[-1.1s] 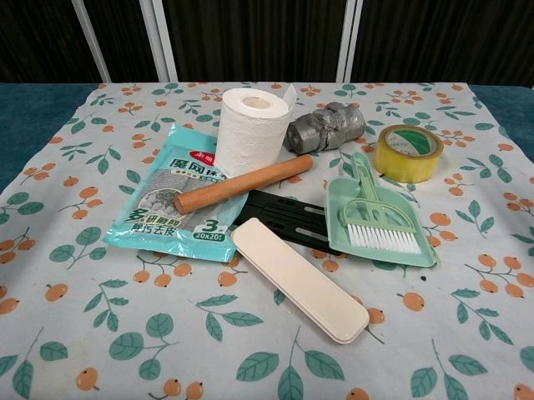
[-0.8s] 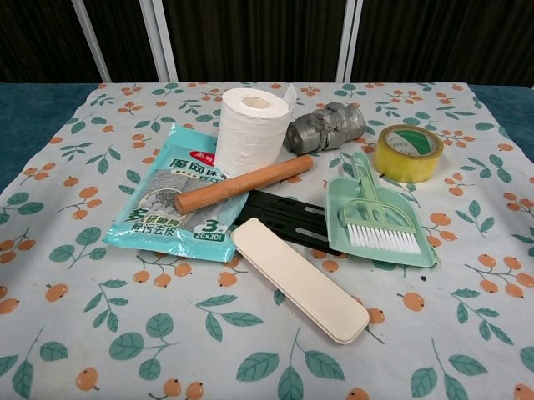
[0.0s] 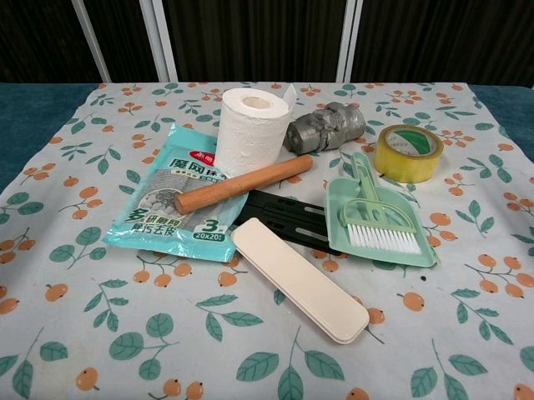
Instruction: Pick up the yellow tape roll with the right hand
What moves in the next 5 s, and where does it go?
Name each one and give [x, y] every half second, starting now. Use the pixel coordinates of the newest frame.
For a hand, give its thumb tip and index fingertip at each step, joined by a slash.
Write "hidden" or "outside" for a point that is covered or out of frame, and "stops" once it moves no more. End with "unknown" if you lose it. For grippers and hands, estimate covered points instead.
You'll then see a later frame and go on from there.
yellow tape roll: [408, 153] [408, 153] [408, 153] [408, 153] [408, 153] [407, 153] [404, 154] [403, 141] [410, 94] [424, 33] [432, 2]
right robot hand: outside outside [520, 161]/[496, 76] [443, 156]/[413, 87] [418, 167]/[388, 109] [415, 175]/[387, 122] [409, 175]/[384, 127] [405, 161]/[386, 111] [410, 114]/[406, 61] [416, 79]/[424, 25] outside

